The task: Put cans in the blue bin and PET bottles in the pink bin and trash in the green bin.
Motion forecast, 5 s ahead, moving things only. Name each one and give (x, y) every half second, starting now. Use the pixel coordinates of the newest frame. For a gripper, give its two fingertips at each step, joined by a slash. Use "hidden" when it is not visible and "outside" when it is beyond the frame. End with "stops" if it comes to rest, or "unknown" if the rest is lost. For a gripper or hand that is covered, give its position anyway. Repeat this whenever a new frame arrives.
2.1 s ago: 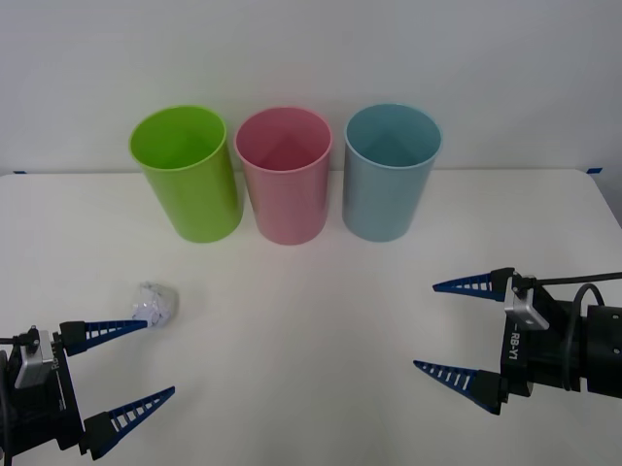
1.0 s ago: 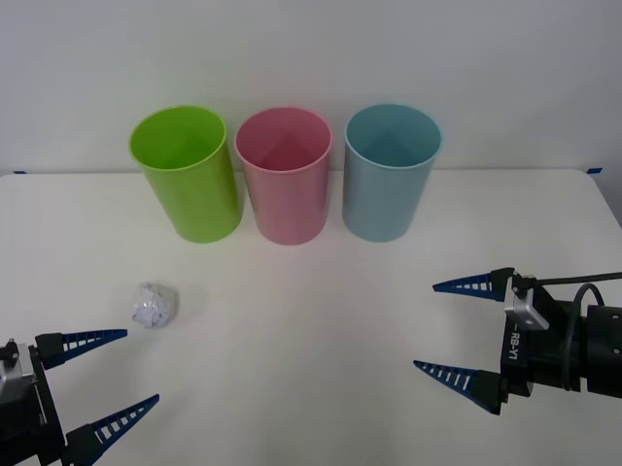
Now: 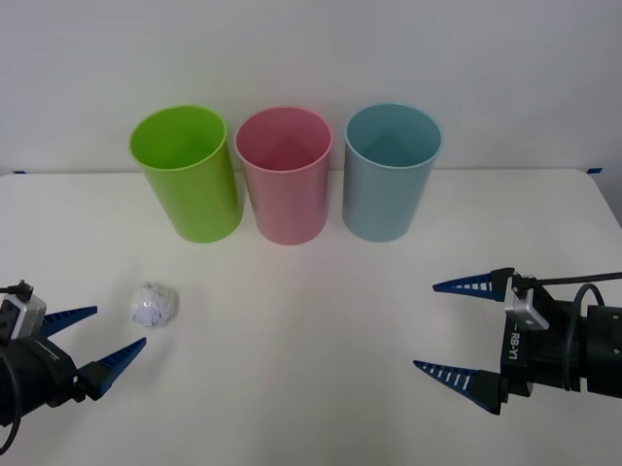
robot's left gripper: (142, 342)/(97, 312) (134, 328)/(85, 308) (134, 320)/(81, 309) (152, 312)/(98, 306) (167, 304)/(113, 300) (175, 306)/(122, 303) (177, 308)/(124, 305) (181, 308)/(128, 305) (186, 306)/(134, 304) (182, 305)/(138, 304) (168, 305)/(157, 304)

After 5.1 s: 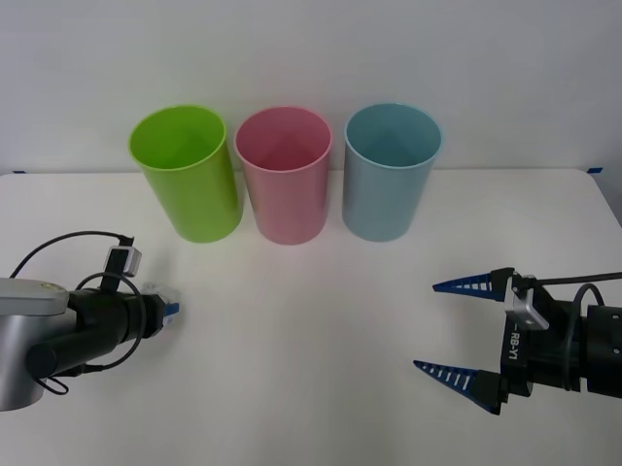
crumpled white paper ball: (156, 305) (159, 306) (158, 288) (151, 263) (129, 216) (96, 147) (92, 95) (115, 82) (147, 88) (158, 95) (162, 102)
robot's left gripper: (168, 306)/(157, 305) (168, 310)/(157, 308) (179, 287)/(169, 284) (168, 267)/(159, 264) (148, 224)/(139, 220) (117, 151)/(107, 149) (110, 85)/(97, 84) (132, 73)/(120, 73) (164, 84)/(153, 84) (177, 90)/(166, 90) (181, 102)/(170, 103)

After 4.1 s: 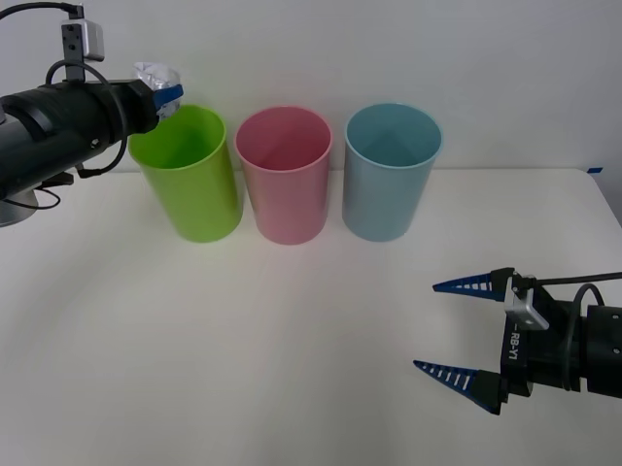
crumpled white paper ball: (155, 90) (159, 97) (163, 103) (175, 130) (193, 171) hidden hidden hidden hidden hidden hidden
robot's left gripper: (172, 88)/(160, 88) (179, 90)/(168, 91) (181, 105)/(170, 105) (184, 106)/(163, 107) (200, 97)/(148, 99) (198, 86)/(146, 87) (188, 29)/(137, 33) outside (126, 6)/(79, 1) (95, 79)/(45, 64) (97, 184)/(49, 162)

